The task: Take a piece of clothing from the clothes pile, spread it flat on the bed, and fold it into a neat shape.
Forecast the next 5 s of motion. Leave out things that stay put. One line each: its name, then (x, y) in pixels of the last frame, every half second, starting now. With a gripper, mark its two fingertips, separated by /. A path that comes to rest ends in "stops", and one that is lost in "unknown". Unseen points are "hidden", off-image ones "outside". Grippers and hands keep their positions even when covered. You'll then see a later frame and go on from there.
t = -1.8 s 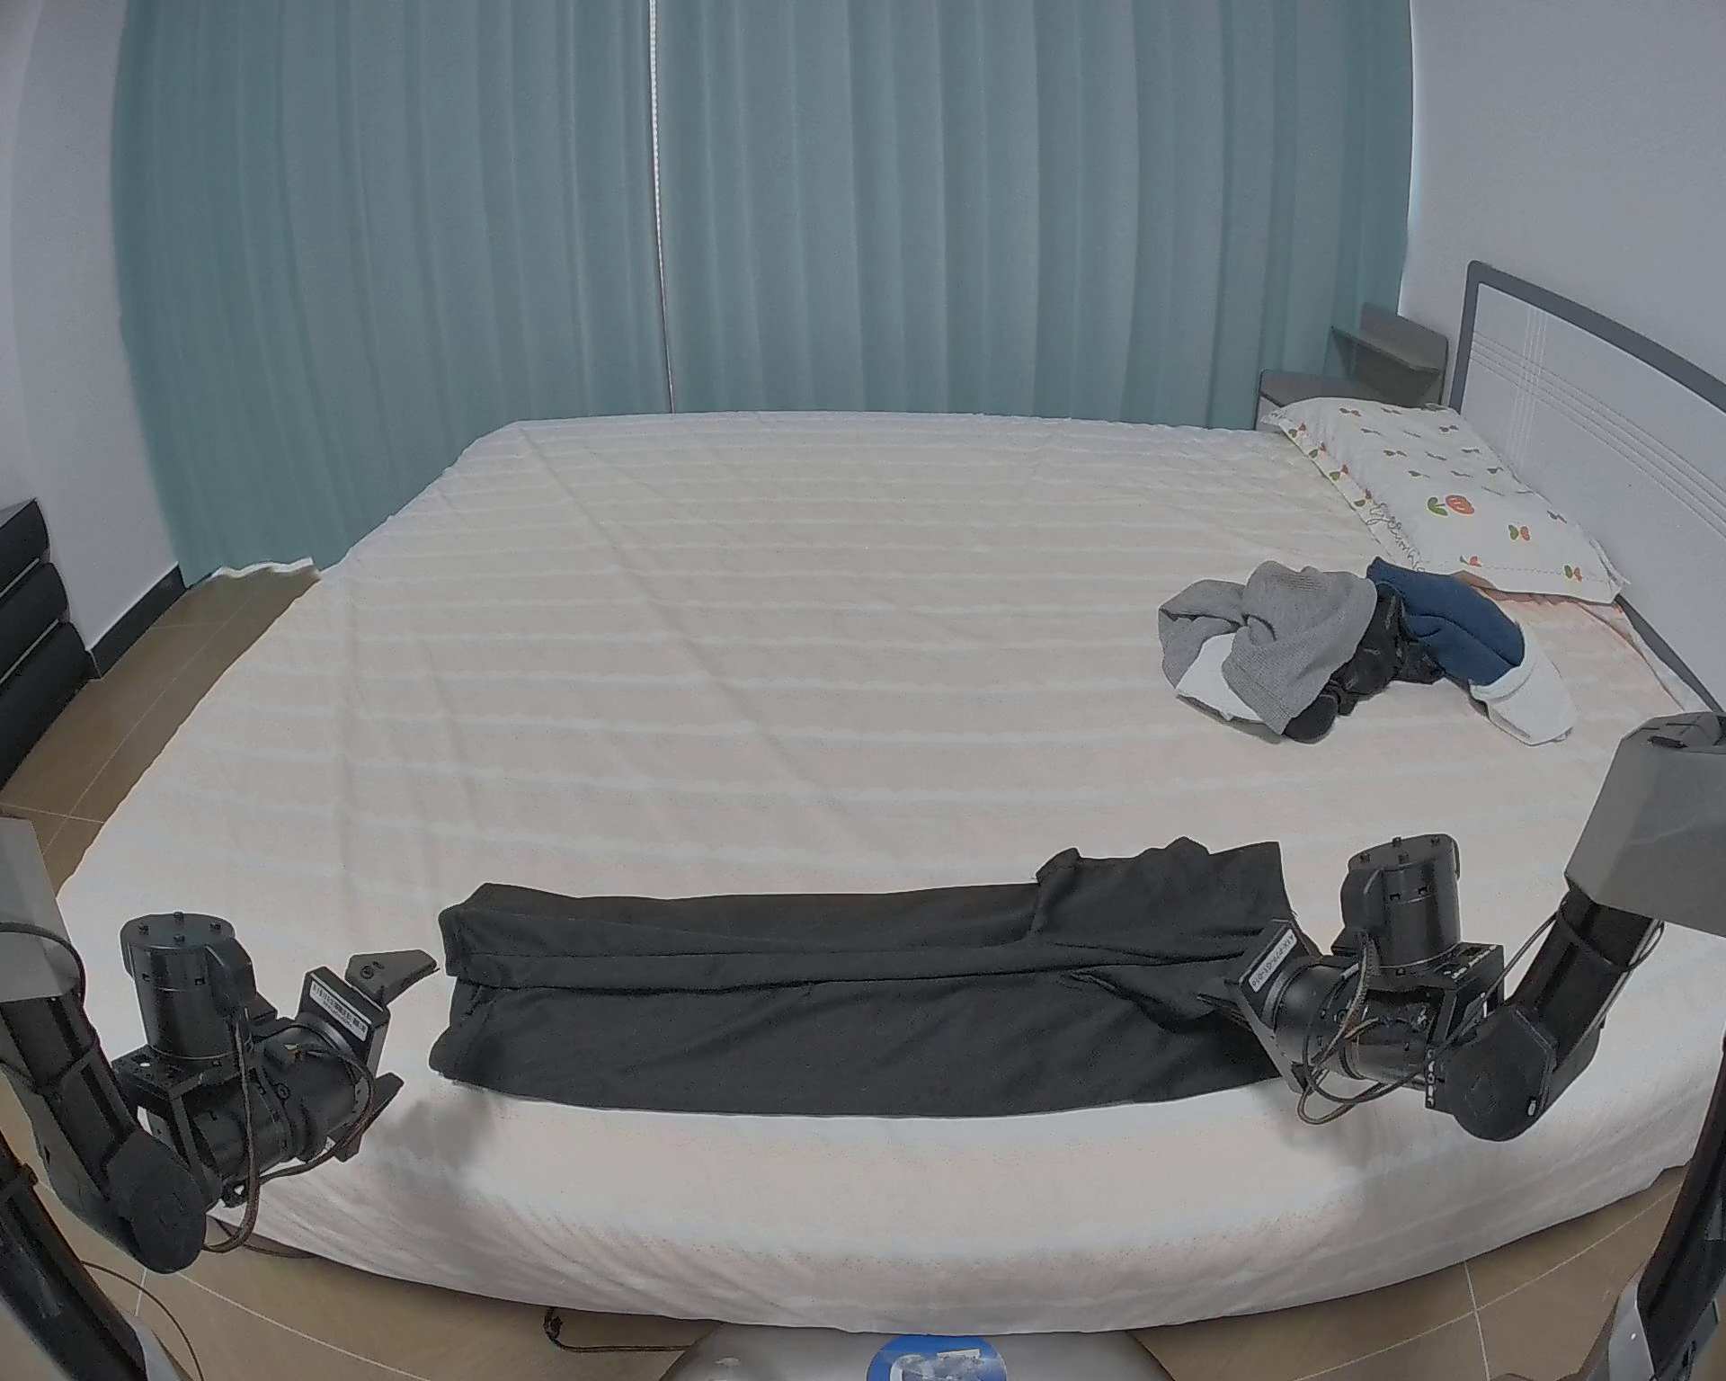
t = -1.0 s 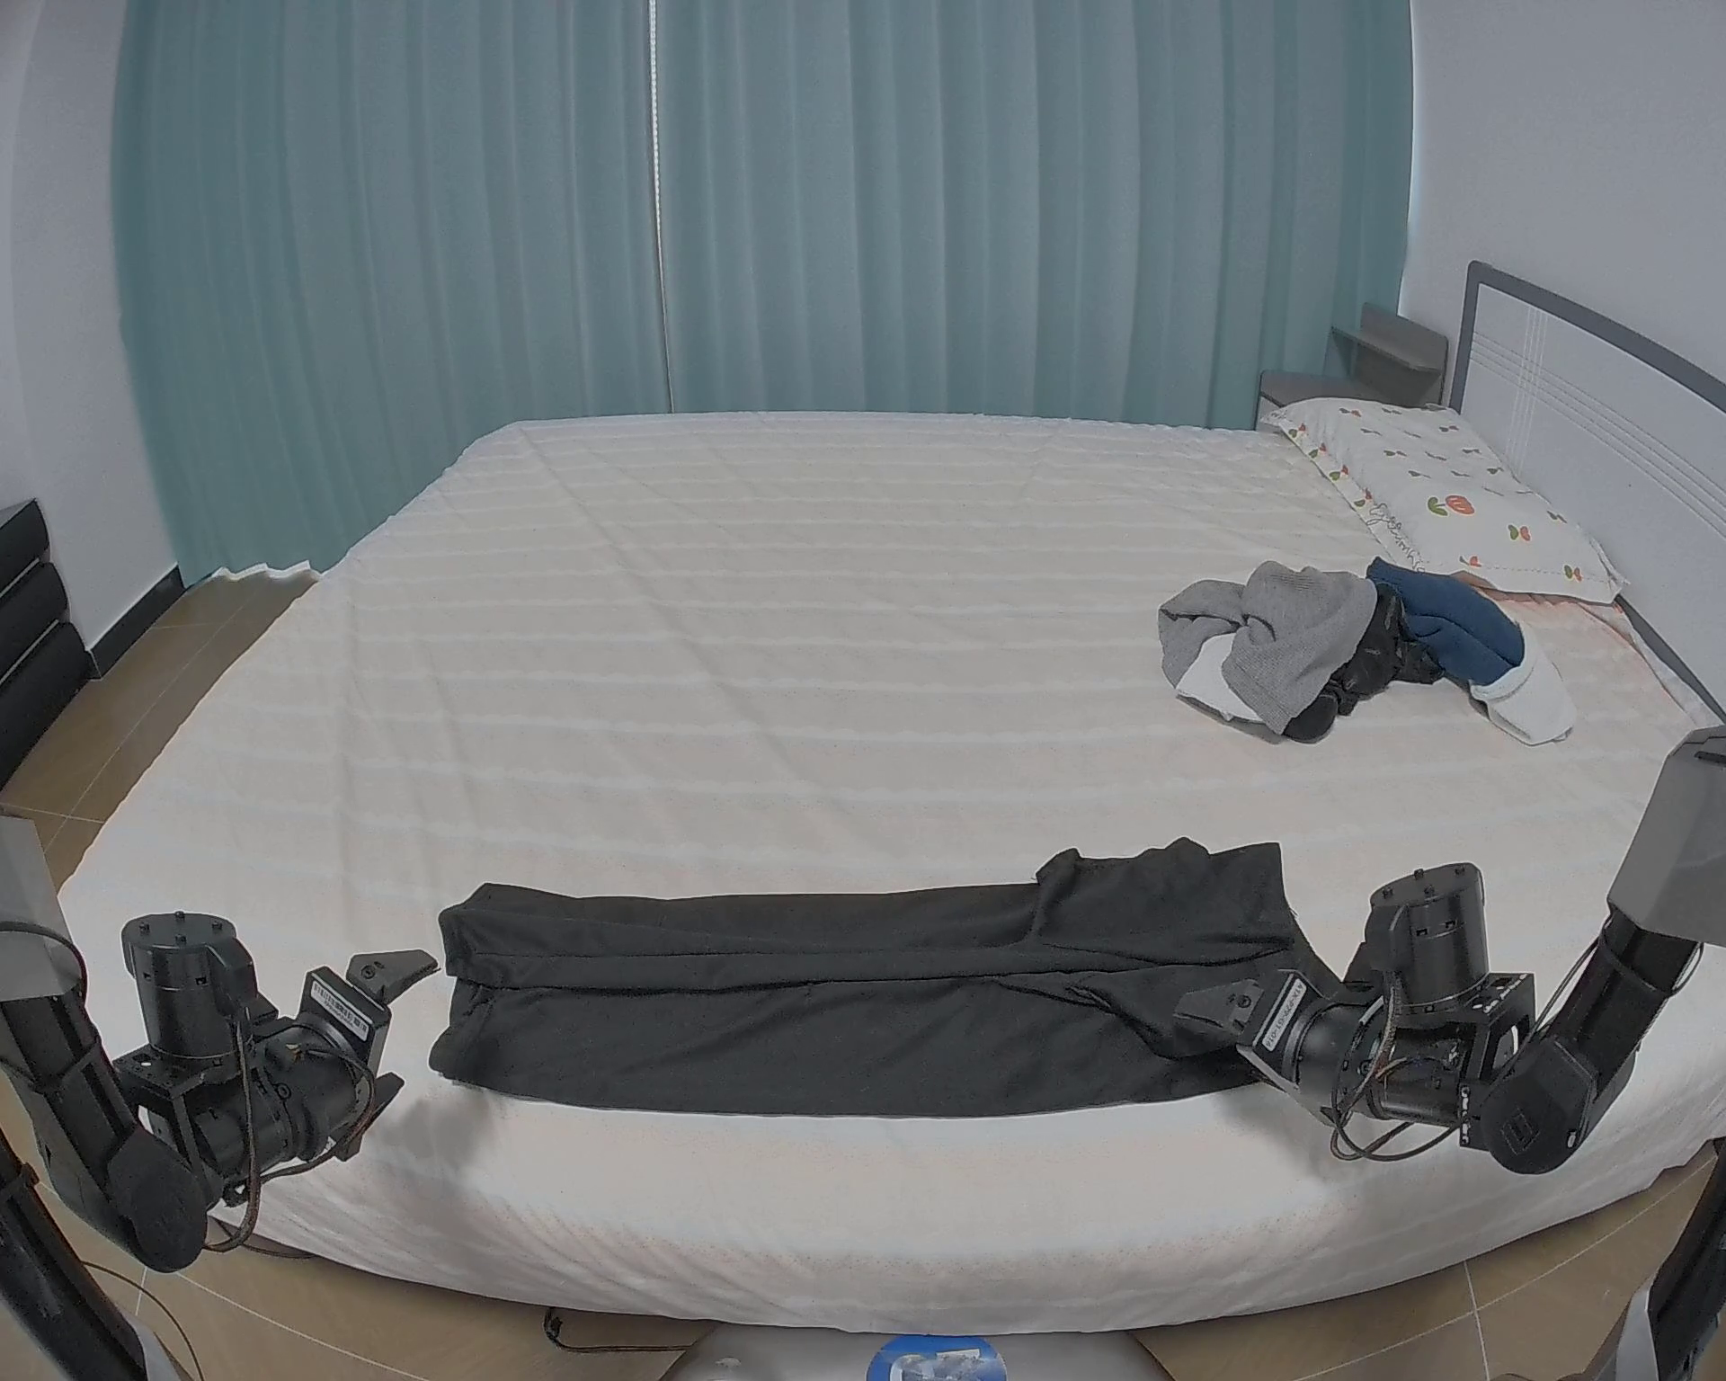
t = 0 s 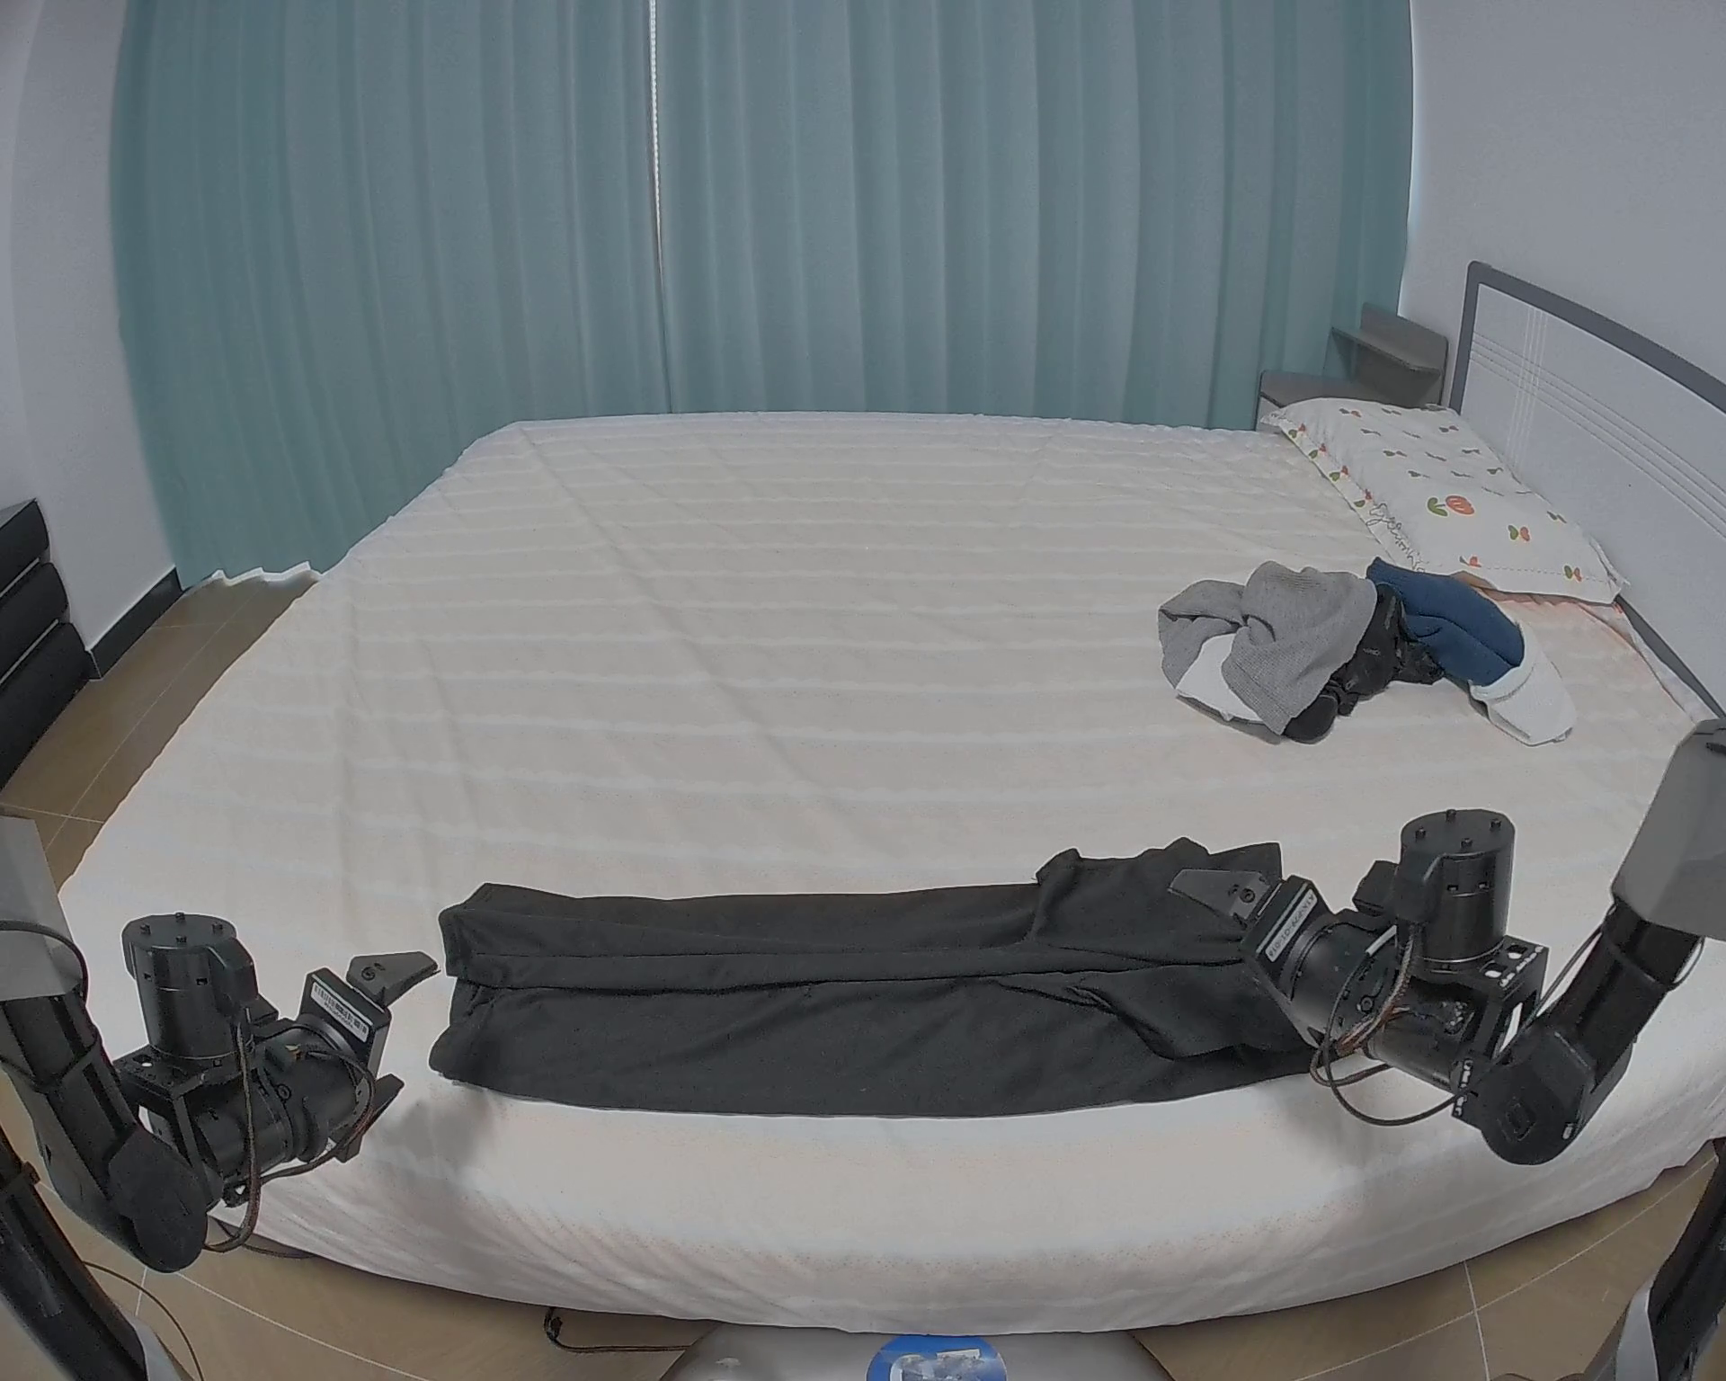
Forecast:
robot's left gripper: (395, 1080)/(429, 967) (397, 1084)/(431, 971) (393, 1053)/(432, 945) (404, 954)/(467, 859) (437, 969)/(513, 893) (446, 962)/(528, 901) (467, 963)/(472, 960) (445, 989)/(450, 988) (401, 992)/(474, 968) (408, 967)/(493, 919) (462, 991)/(551, 957)
robot's right gripper: (1182, 869)/(1246, 955) (1149, 948)/(1217, 1025) (1234, 872)/(1290, 964) (1249, 852)/(1302, 946) stops

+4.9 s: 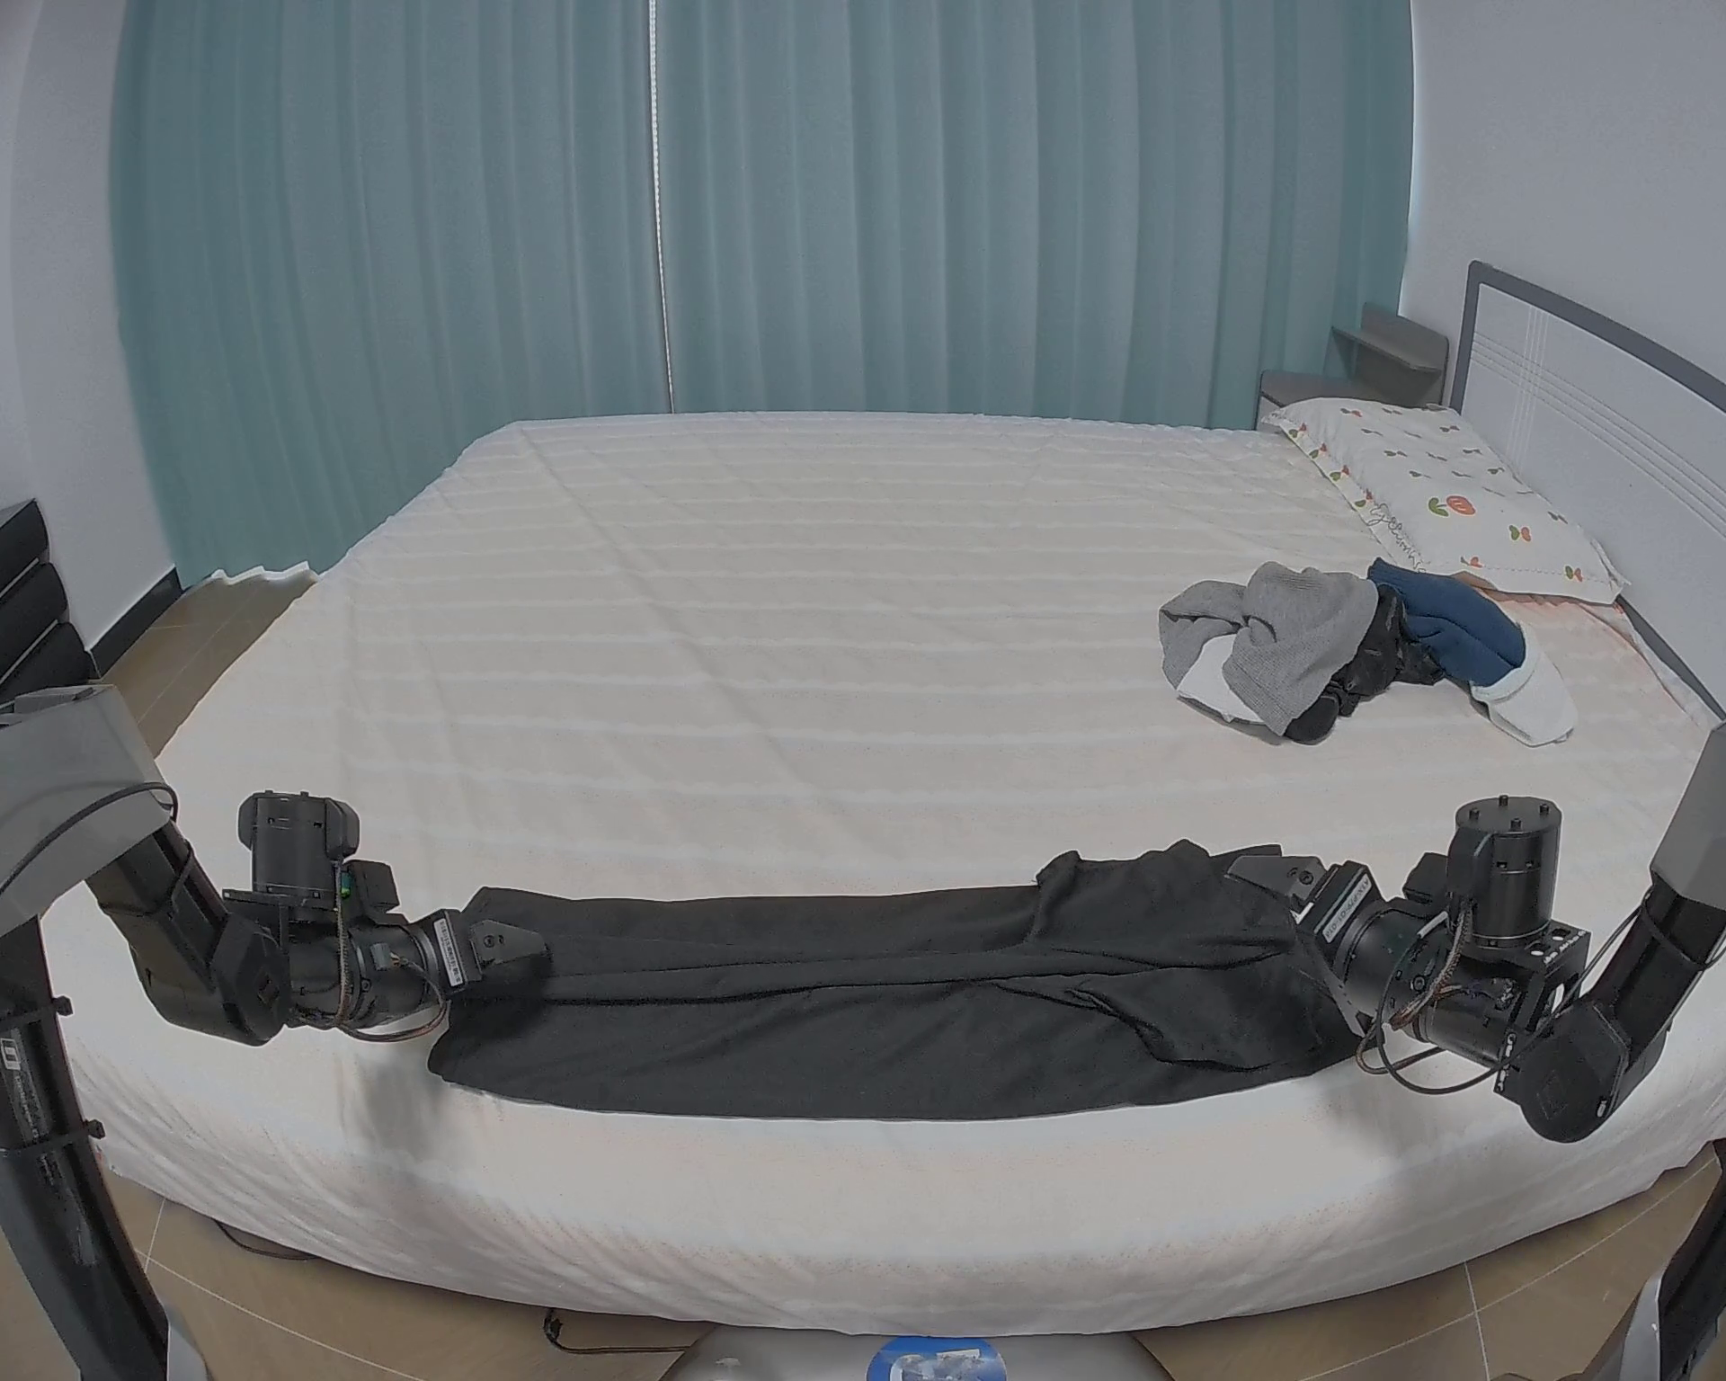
black trousers: (901, 993) (901, 992) (901, 991) (901, 989) (900, 975) (894, 955) (867, 953) (816, 955) (765, 957) (734, 964) (723, 968)
robot's left gripper: (454, 984)/(543, 948) (496, 985)/(518, 977) (484, 948)/(490, 946) (483, 945)/(489, 943) (485, 942)/(491, 940) (482, 917)/(488, 914) (511, 888)/(517, 884) (607, 830)/(614, 826) (762, 800)/(771, 796) (812, 840)/(837, 831) (741, 866)/(877, 796)

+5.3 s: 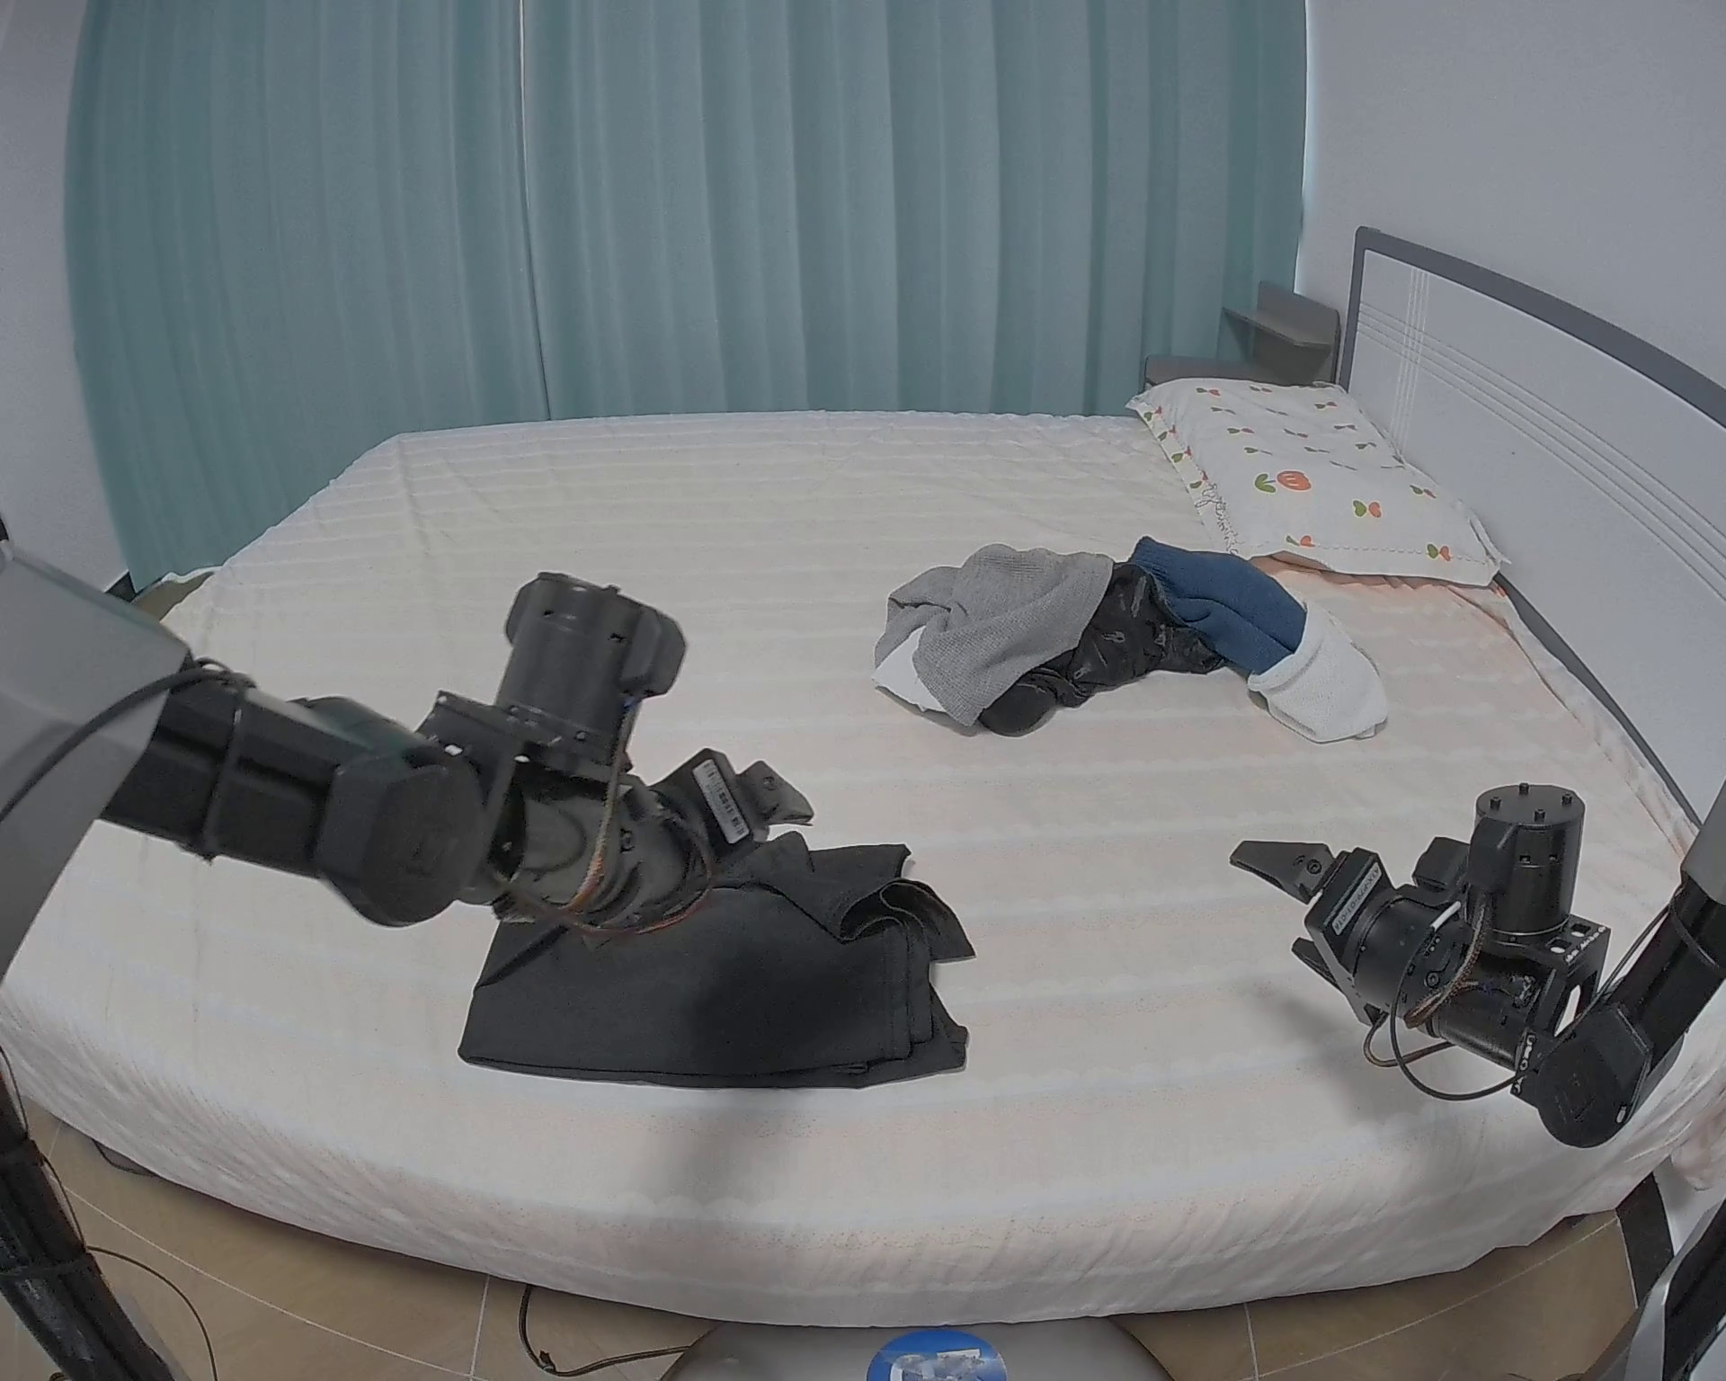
black trousers: (723, 968) (728, 966) (839, 968) (971, 968) (1003, 976) (1003, 976) (1003, 978) (957, 983) (881, 992) stops
robot's left gripper: (669, 910)/(793, 821) (546, 939)/(604, 816) (517, 989)/(567, 871) (527, 1030)/(579, 919) (536, 1044)/(590, 936) (539, 1048)/(594, 941) (543, 1046)/(597, 938) (564, 1035)/(623, 927) (572, 949)/(634, 847) (632, 941)/(712, 855) (675, 917)/(695, 896)
robot's right gripper: (1243, 842)/(1300, 934) (1171, 873)/(1245, 946) (1028, 885)/(1127, 940) (949, 895)/(1057, 942) (1014, 877)/(1118, 914) (1059, 807)/(1155, 851) (1111, 779)/(1199, 834) (1138, 833)/(1224, 899) (1107, 930)/(1196, 988) (1091, 947)/(1180, 1002) (1081, 955)/(1171, 1006)

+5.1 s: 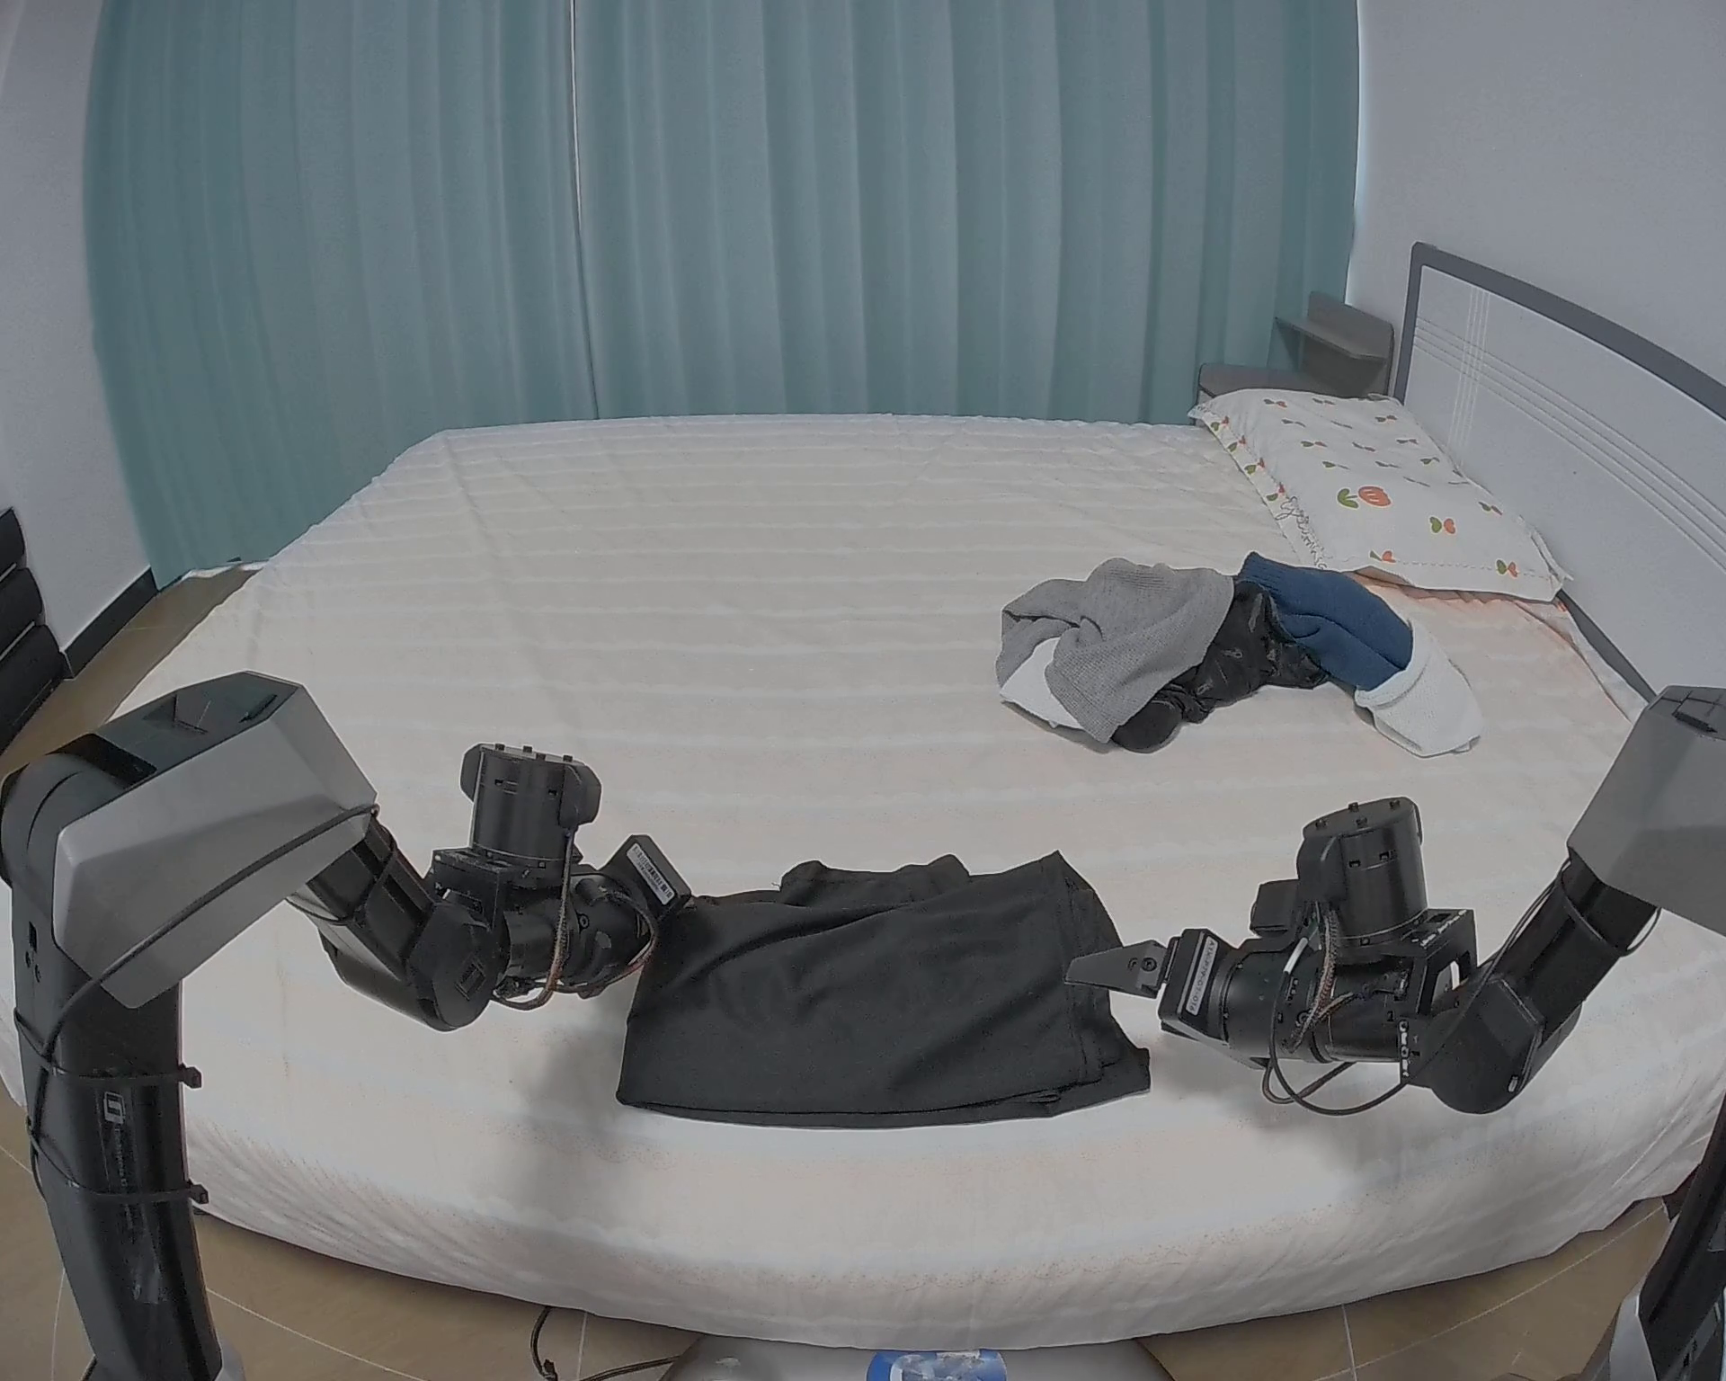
robot's left gripper: (678, 910)/(683, 905) (658, 913)/(662, 909) (657, 914)/(661, 909) (656, 915)/(661, 911) (632, 947)/(691, 884) (599, 968)/(674, 877) (576, 965)/(647, 873) (573, 967)/(644, 876) (574, 968)/(645, 877) (576, 967)/(647, 876) (642, 939)/(691, 881)
robot's right gripper: (1075, 956)/(1166, 1008) (1038, 980)/(1131, 1008) (1075, 1050)/(1089, 1051) (1112, 1070)/(1118, 1070) (1091, 1053)/(1145, 1056) (1072, 898)/(1164, 927) (1014, 821)/(1108, 856) (1026, 835)/(1069, 850) (1078, 832)/(1083, 834) (1055, 825)/(1107, 846) (1066, 899)/(1158, 932)

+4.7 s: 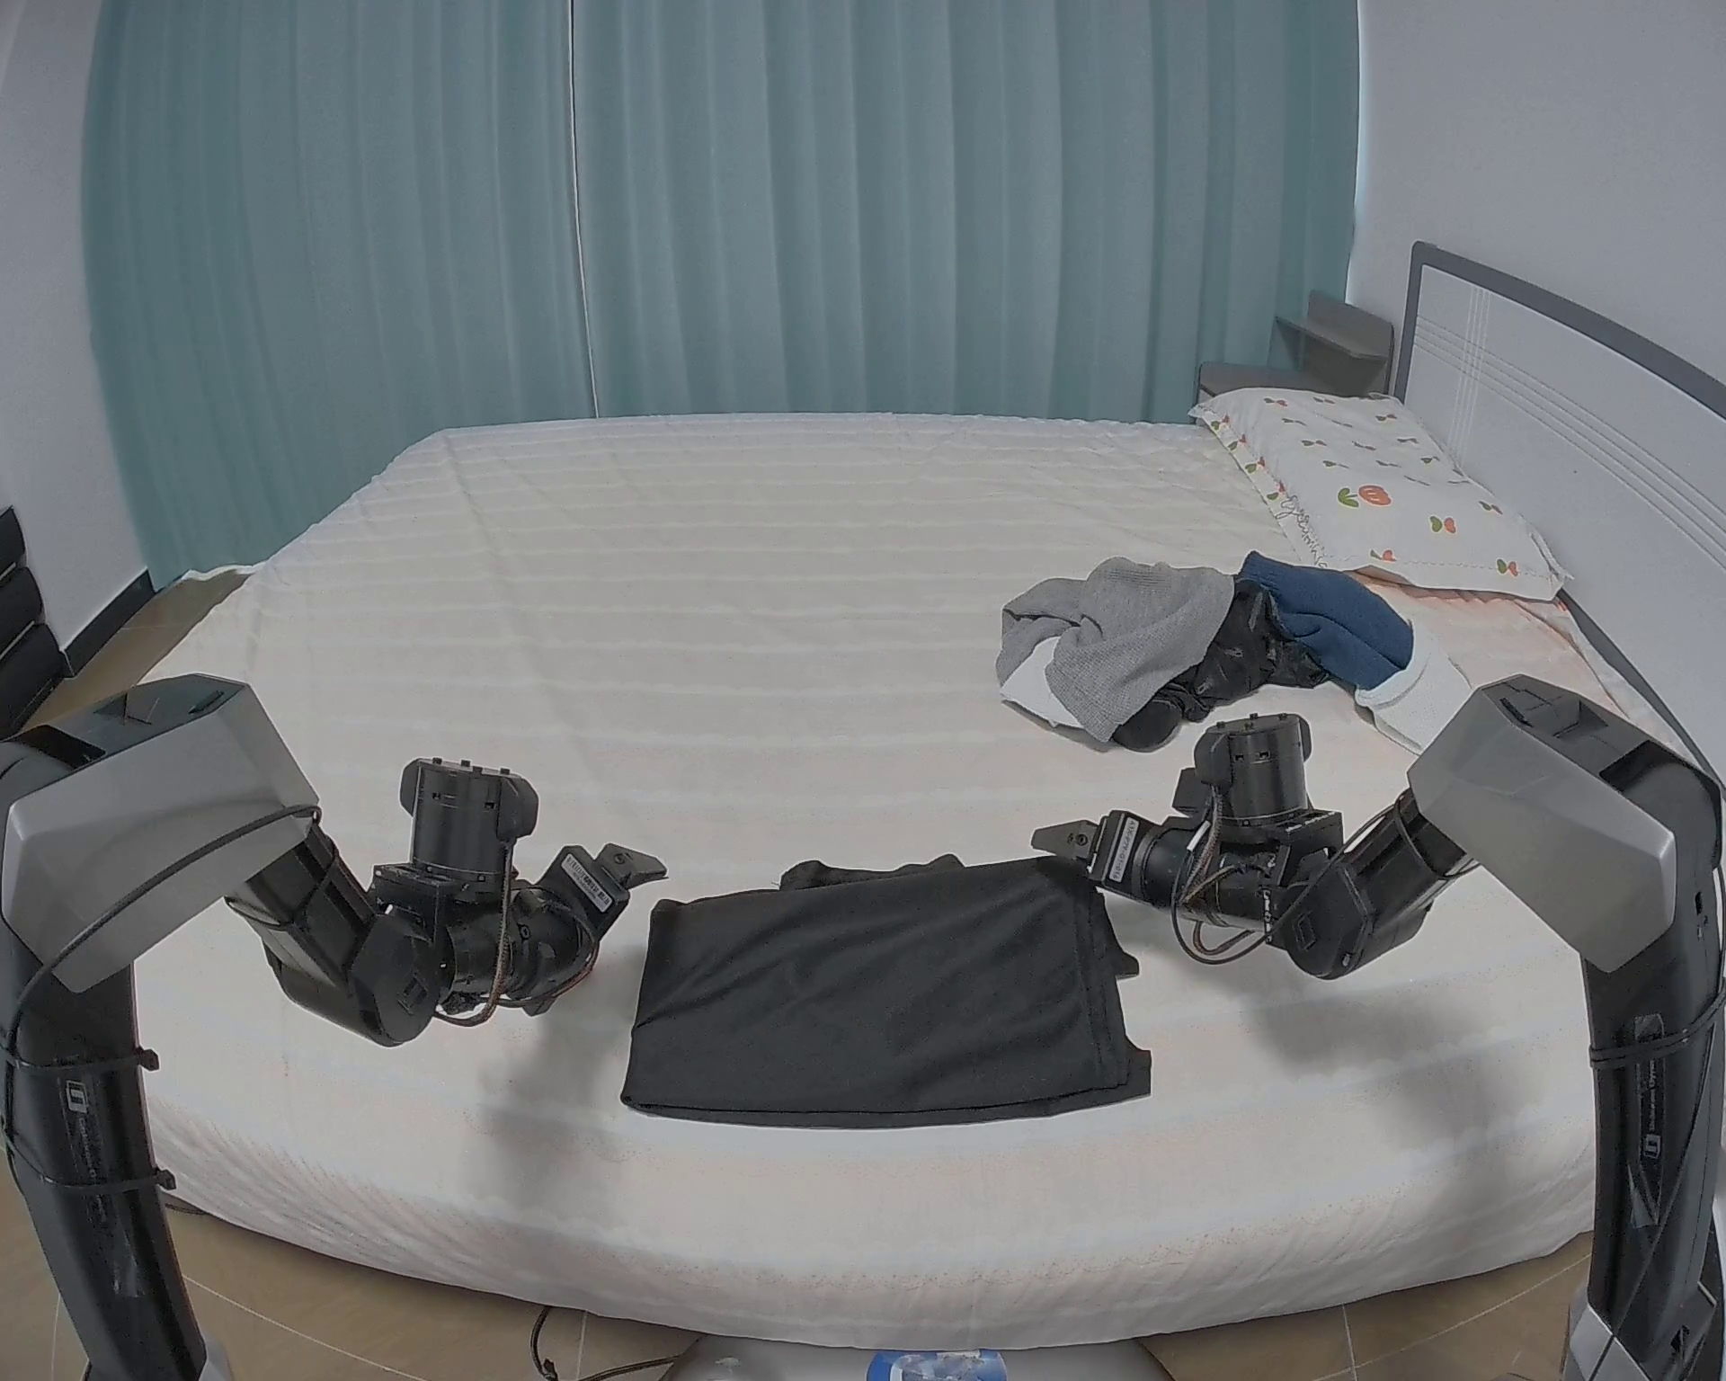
robot's left gripper: (590, 965)/(662, 874) (677, 912)/(683, 905) (669, 913)/(674, 908) (668, 914)/(672, 909) (667, 912)/(671, 907) (666, 917)/(673, 908) (619, 971)/(695, 884) (621, 1012)/(713, 947) (633, 995)/(729, 950) (652, 999)/(741, 957) (675, 986)/(681, 983)
robot's right gripper: (1044, 829)/(1133, 866) (1071, 940)/(1165, 969) (1056, 1006)/(1154, 1024) (1120, 1061)/(1126, 1061) (1136, 1074)/(1142, 1074) (1138, 1072)/(1145, 1072) (1124, 1015)/(1222, 1037) stops

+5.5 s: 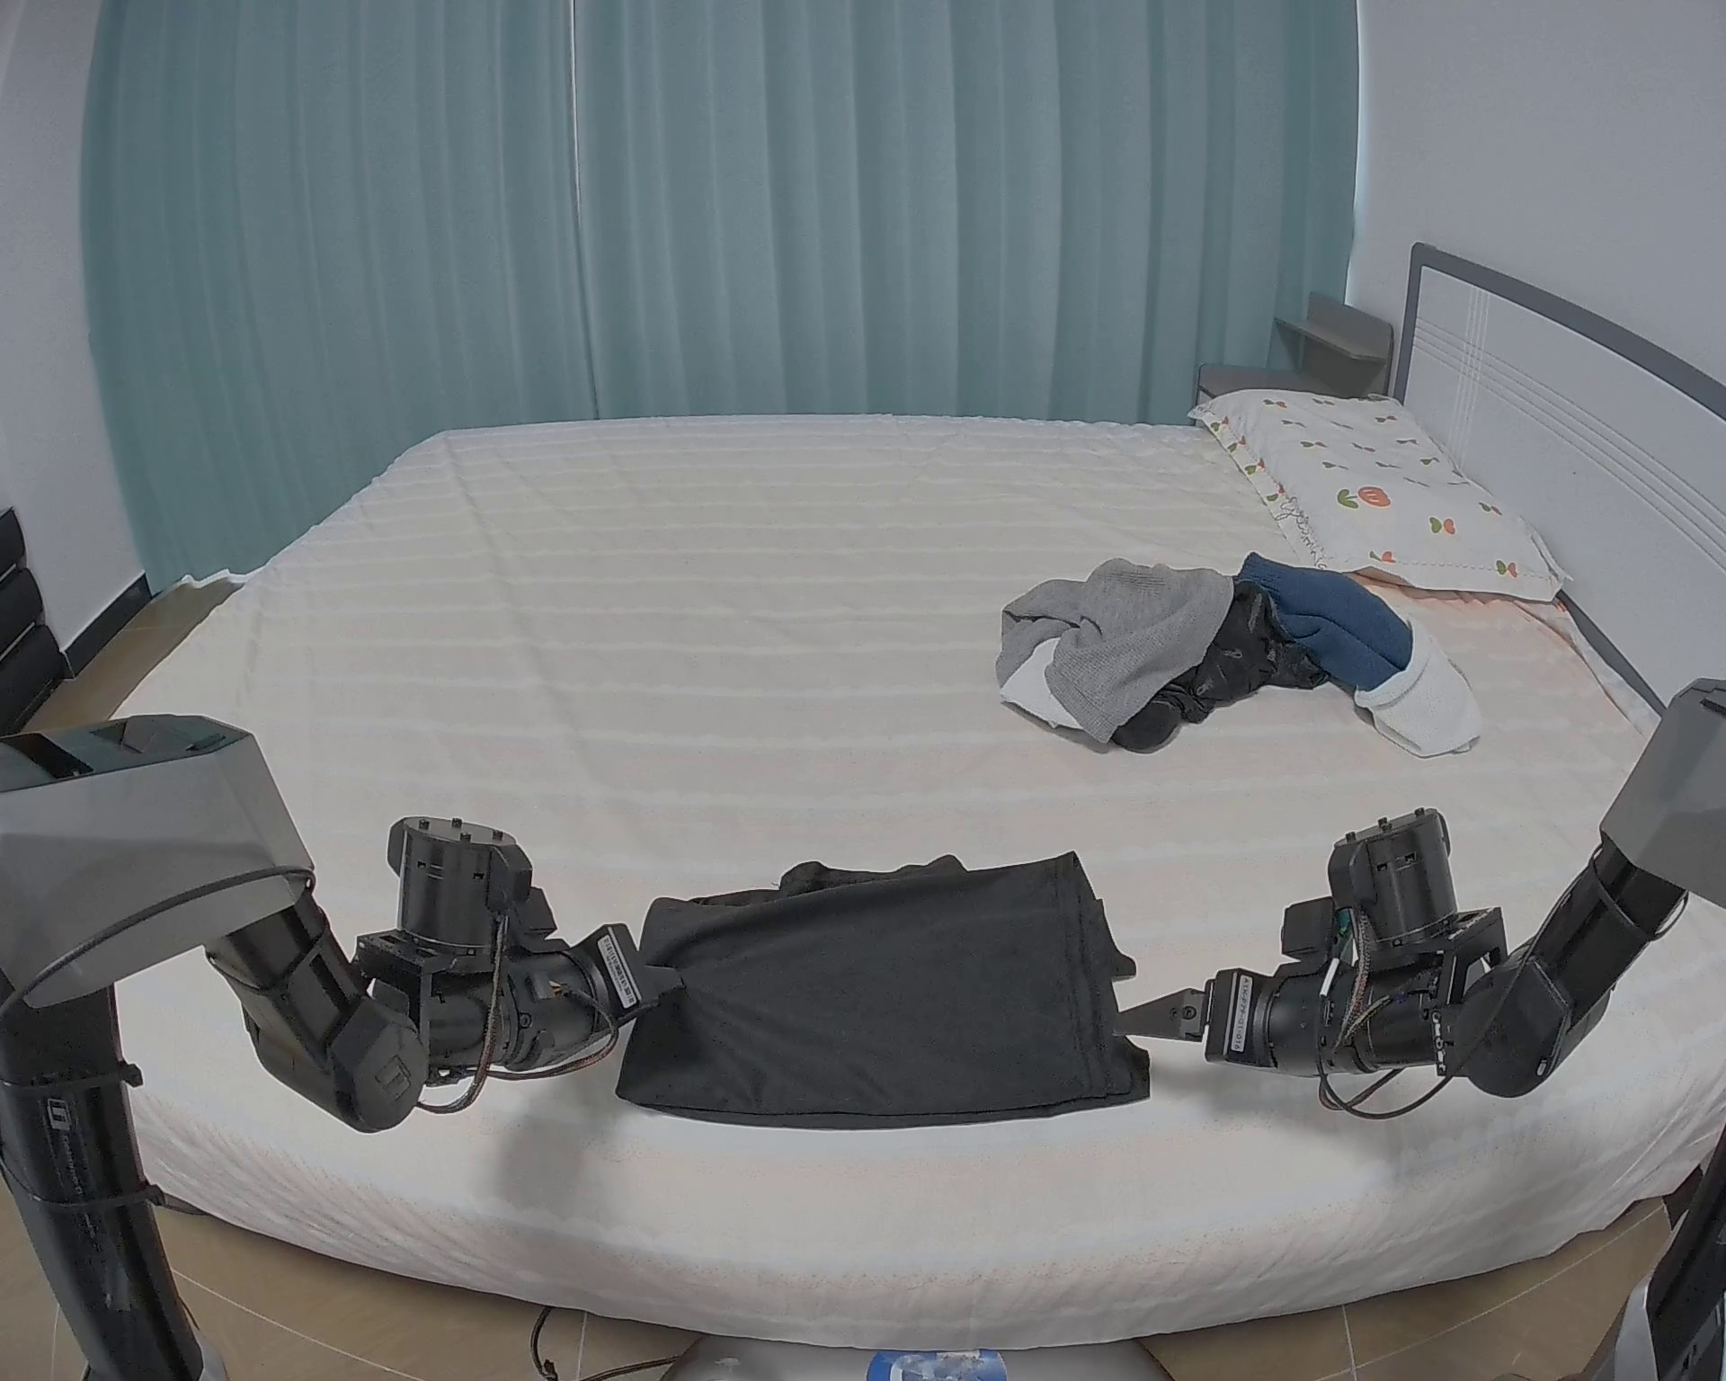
black trousers: (879, 998) (888, 1005) (896, 1013) (901, 1020) (904, 1026) (908, 1034) (917, 1047) stops
robot's left gripper: (669, 985)/(675, 981) (664, 984)/(670, 980) (658, 986)/(664, 983) (658, 995)/(664, 991) (659, 997)/(666, 993) (669, 1013)/(676, 1009) (646, 1042)/(725, 1004) (615, 1020)/(718, 965) (537, 920)/(648, 869) (341, 823)/(453, 766) (98, 964)/(177, 949)
robot's right gripper: (1122, 1008)/(1220, 1030) (1120, 1005)/(1218, 1028) (1118, 996)/(1215, 1020) (1119, 997)/(1216, 1021) (1119, 998)/(1216, 1021) (1118, 999)/(1216, 1022) (1118, 999)/(1216, 1022) (1122, 992)/(1219, 1015) (1125, 938)/(1231, 959) (1250, 821)/(1363, 841) (1549, 900)/(1629, 898)

